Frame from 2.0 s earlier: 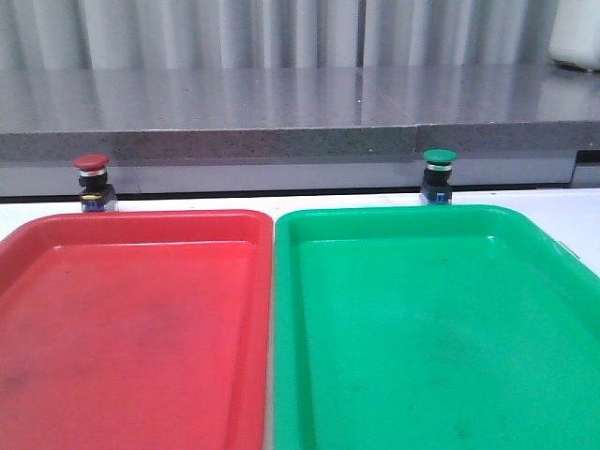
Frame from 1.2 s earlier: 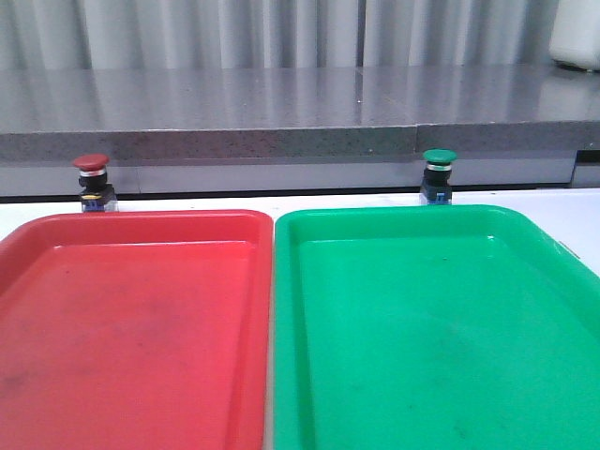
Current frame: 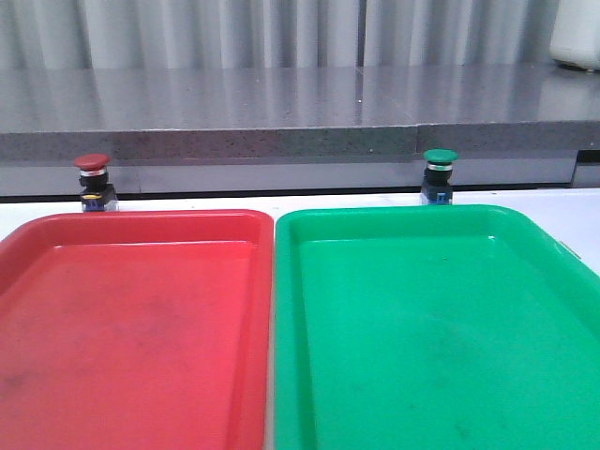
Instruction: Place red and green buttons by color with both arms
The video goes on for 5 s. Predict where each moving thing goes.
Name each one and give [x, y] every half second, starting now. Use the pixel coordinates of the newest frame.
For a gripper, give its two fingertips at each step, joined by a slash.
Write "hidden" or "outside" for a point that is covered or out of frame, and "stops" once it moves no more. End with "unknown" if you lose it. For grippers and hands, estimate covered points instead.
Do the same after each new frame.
red push button: [95, 184] [95, 184] [95, 184] [95, 184] [95, 184] [95, 184] [80, 150] [69, 127] [92, 258] [80, 296] [78, 296]
left gripper: outside outside outside outside outside [61, 185]/[125, 185] [48, 146]/[102, 145] [37, 119]/[85, 117] [54, 245]/[105, 247] [38, 289]/[96, 287] outside

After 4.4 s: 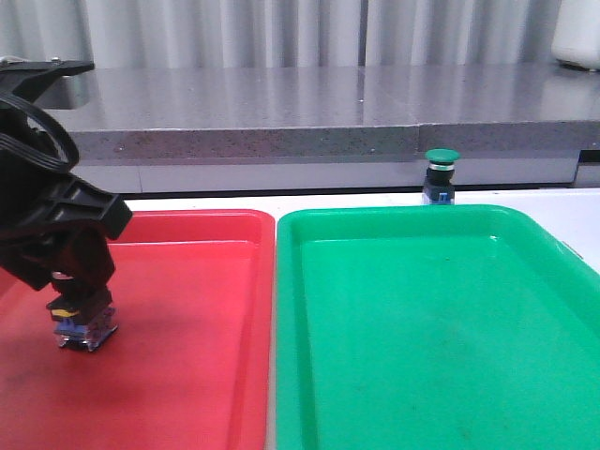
green push button: [438, 178] [438, 178] [438, 178] [438, 178] [438, 178] [438, 178] [438, 178] [438, 178] [438, 175] [442, 154] [446, 147]
right gripper: outside outside outside outside outside outside outside [476, 110]/[555, 92] [417, 156]/[483, 147] [423, 146]/[471, 138] [428, 148]/[462, 141]

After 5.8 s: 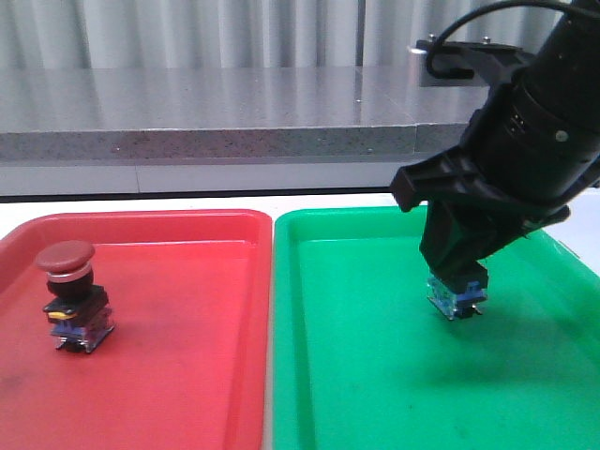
green push button: [458, 268] [455, 279] stops
right gripper: [439, 273]/[478, 258] [426, 295]/[491, 270] [476, 104]/[552, 65] outside outside outside outside outside outside outside outside

